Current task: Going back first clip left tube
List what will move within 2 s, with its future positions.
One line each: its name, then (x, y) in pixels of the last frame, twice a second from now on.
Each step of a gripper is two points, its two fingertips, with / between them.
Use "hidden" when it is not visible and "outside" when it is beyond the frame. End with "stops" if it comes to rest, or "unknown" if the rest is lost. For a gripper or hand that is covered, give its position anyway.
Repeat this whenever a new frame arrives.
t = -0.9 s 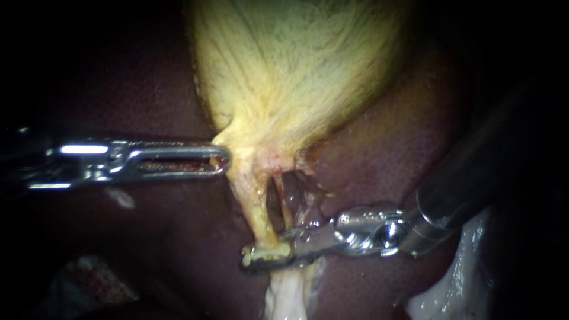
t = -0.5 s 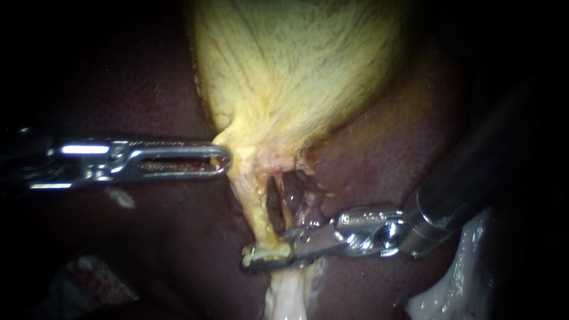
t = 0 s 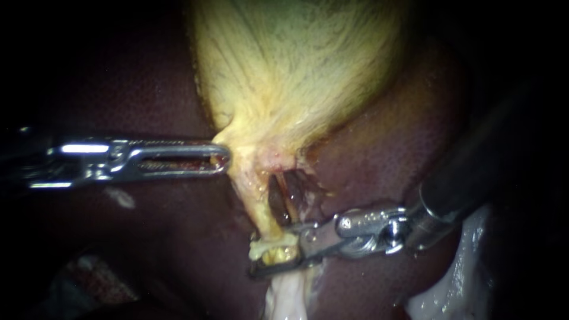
left gripper: (229, 157)/(227, 164) (229, 157)/(226, 164) (229, 156)/(226, 164) (231, 155)/(229, 162) (253, 155)/(250, 162)
right gripper: (254, 236)/(251, 274) (263, 220)/(260, 268) (286, 211)/(287, 264) (341, 179)/(342, 236) (352, 173)/(353, 231)

